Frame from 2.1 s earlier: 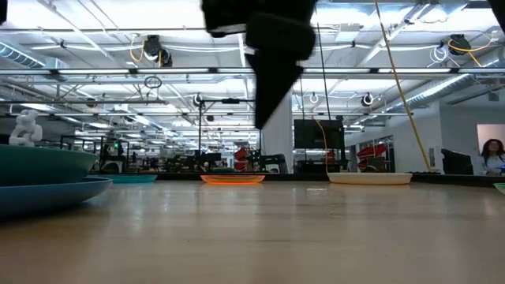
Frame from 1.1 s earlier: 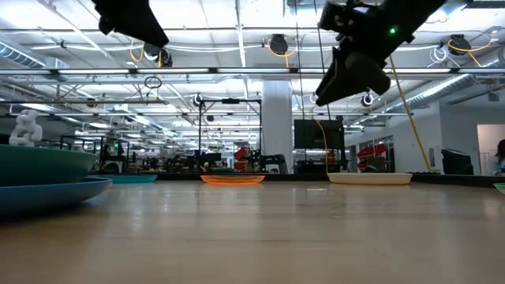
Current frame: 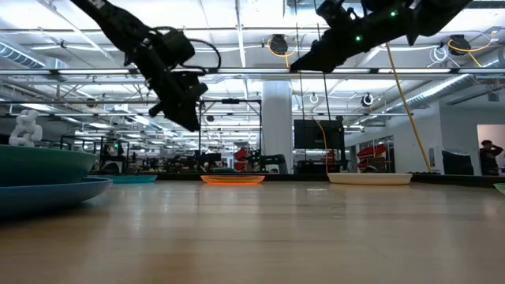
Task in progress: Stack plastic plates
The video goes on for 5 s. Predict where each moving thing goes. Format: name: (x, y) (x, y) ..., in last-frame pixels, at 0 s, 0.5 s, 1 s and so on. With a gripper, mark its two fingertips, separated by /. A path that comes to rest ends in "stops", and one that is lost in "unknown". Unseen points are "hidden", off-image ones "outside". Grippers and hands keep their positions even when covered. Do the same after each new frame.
robot's left gripper: (196, 131)/(200, 130) (206, 149)/(211, 147) (210, 157)/(215, 156) (209, 166)/(214, 165) (204, 168)/(209, 167) (200, 168)/(212, 166) (202, 170)/(214, 168) (203, 175)/(215, 173) (208, 175)/(221, 174) (206, 177)/(219, 175) (206, 180)/(213, 180)
robot's right gripper: (295, 66)/(301, 63) (311, 69)/(319, 64) (309, 73)/(317, 68) (309, 73)/(317, 69) (309, 73)/(317, 69) (309, 73)/(317, 69) (309, 73)/(317, 69) (312, 77)/(319, 72) stops

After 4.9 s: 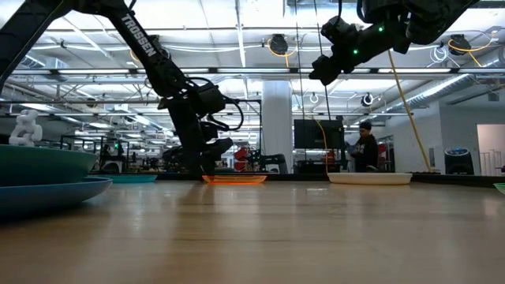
translucent orange plate: (234, 179) (234, 179) (234, 179) (234, 179) (233, 179) (232, 174) (233, 154) (232, 138) (235, 139) (231, 166) (226, 169)
robot's left gripper: (206, 180)/(214, 180) (207, 180)/(213, 179) (207, 179)/(213, 179) (208, 179)/(214, 179) (210, 178)/(212, 178) (210, 171)/(211, 171) (212, 137)/(213, 136) (213, 124)/(213, 124) (215, 123)/(215, 123) (214, 148)/(215, 148) (210, 149)/(213, 149)
robot's right gripper: (312, 78)/(320, 73) (312, 78)/(320, 73) (312, 78)/(320, 73) (312, 78)/(320, 73) (312, 78)/(320, 73) (312, 78)/(320, 73) (313, 80)/(320, 75) (313, 83)/(320, 77) (314, 85)/(321, 79) (313, 85)/(321, 80) (312, 87)/(320, 84)

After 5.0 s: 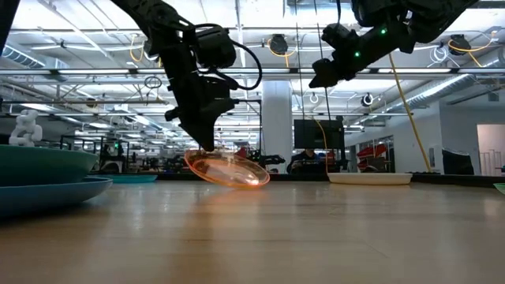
translucent orange plate: (226, 169) (225, 183) stops
cream plastic plate: (369, 178) (369, 178) (369, 178) (369, 178) (372, 178) (361, 157) (291, 86) (201, 58) (109, 46) (48, 44) (33, 60)
robot's left gripper: (210, 149)/(213, 149) (217, 132)/(222, 132) (229, 71)/(232, 69) (225, 58)/(227, 55) (205, 30)/(207, 27) outside outside outside outside outside outside
robot's right gripper: (312, 87)/(320, 84) (342, 144)/(349, 144) (346, 165)/(353, 165) (351, 184)/(359, 183) (354, 187)/(354, 187) (346, 160)/(346, 160) (272, 58)/(272, 58) (154, 6)/(154, 6) outside outside outside

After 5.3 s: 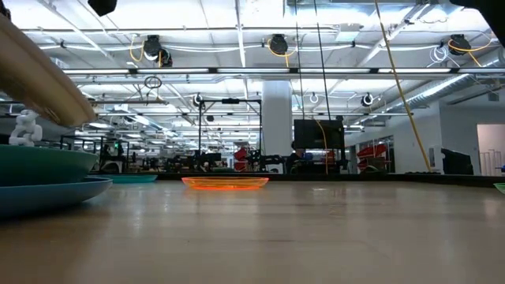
cream plastic plate: (24, 69) (28, 114) (24, 121) (12, 137) hidden hidden hidden hidden hidden hidden hidden
robot's left gripper: outside outside outside outside outside outside outside outside outside (175, 22)/(178, 15) (201, 62)/(206, 56)
robot's right gripper: outside outside outside outside outside (199, 37)/(199, 40) (231, 36)/(227, 40) (256, 65)/(252, 68) (297, 82)/(296, 82) (318, 45)/(318, 45) (356, 36)/(356, 36)

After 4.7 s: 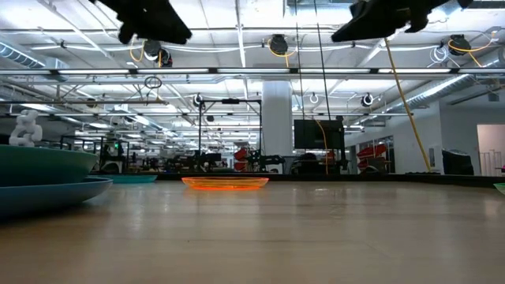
robot's left gripper: (187, 41)/(192, 35) (207, 81)/(212, 76) (211, 123)/(218, 119) (215, 147)/(219, 145) (217, 146)/(222, 144) (216, 163)/(221, 161) (215, 163)/(219, 163) (212, 166)/(215, 166) (212, 166)/(215, 166) (212, 166)/(215, 166) (216, 159)/(220, 158)
robot's right gripper: (334, 36)/(333, 36) (368, 31)/(368, 31) (374, 25)/(373, 25) stops

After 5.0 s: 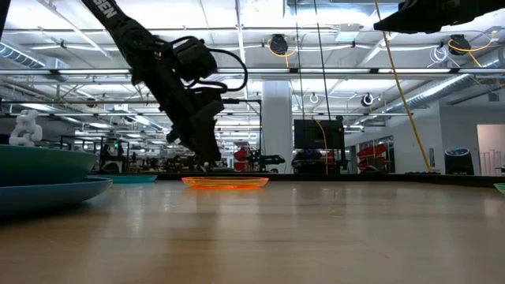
robot's left gripper: (216, 159)/(220, 158) (220, 154)/(222, 154) (193, 156)/(198, 159) (152, 161)/(157, 165) (123, 161)/(107, 164) (97, 175)/(75, 177) (100, 178)/(80, 178) (101, 180)/(90, 179) (103, 181)/(92, 179) (99, 180)/(96, 180) (98, 179)/(97, 179)
robot's right gripper: (374, 27)/(374, 27) (375, 29)/(374, 29) (375, 29)/(374, 29) (375, 29)/(374, 29) (375, 30)/(375, 31) (378, 37)/(377, 37) stops

